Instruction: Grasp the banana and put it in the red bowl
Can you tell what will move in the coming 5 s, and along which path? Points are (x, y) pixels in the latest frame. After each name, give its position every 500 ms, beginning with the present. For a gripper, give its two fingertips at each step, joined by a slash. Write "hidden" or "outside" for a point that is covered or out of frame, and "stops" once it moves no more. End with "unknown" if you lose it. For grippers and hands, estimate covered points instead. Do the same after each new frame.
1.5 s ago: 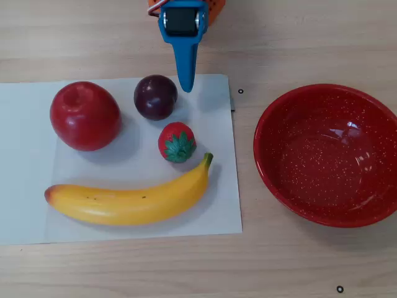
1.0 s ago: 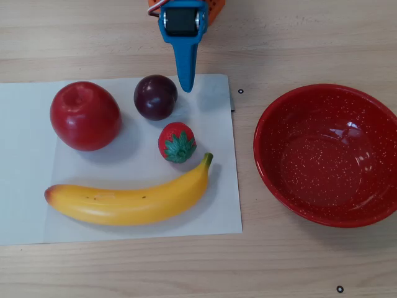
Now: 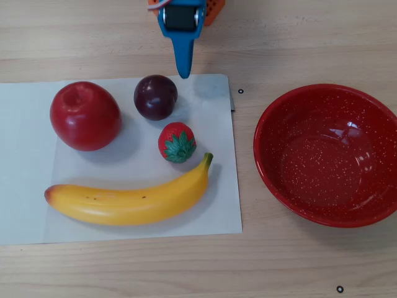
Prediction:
blue gripper: (184, 78)/(184, 73) (166, 70)/(167, 65) (148, 62)/(149, 58) (135, 92)/(137, 87) (120, 156)/(125, 137) (97, 218)/(111, 165) (98, 247)/(114, 176) (109, 264)/(120, 183) (109, 271)/(121, 186) (115, 266)/(122, 187) (121, 237)/(123, 187)

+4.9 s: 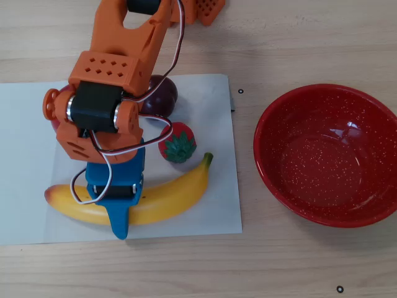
yellow banana: (134, 202) (133, 196) (132, 189) (141, 163) (169, 122) (256, 100) (310, 99) (313, 127) (322, 153) (329, 156) (329, 155)
blue gripper: (122, 238)/(123, 188) (119, 230)/(122, 183) (116, 222)/(121, 177) (129, 198)/(133, 156) (164, 160)/(166, 120) (271, 134)/(256, 104) (332, 115)/(311, 95) (321, 107)/(310, 96) (304, 99)/(300, 94) (245, 59)/(244, 54) (204, 32)/(203, 27)

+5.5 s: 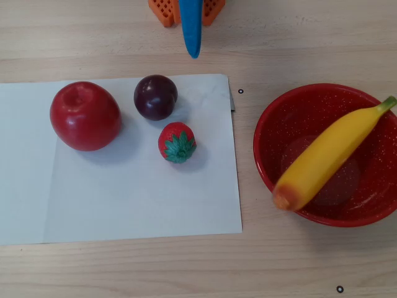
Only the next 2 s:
blue gripper: (195, 58)/(194, 52) (197, 92)/(196, 86) (196, 92)/(195, 86) (190, 91)/(190, 86) (190, 91)/(190, 86)

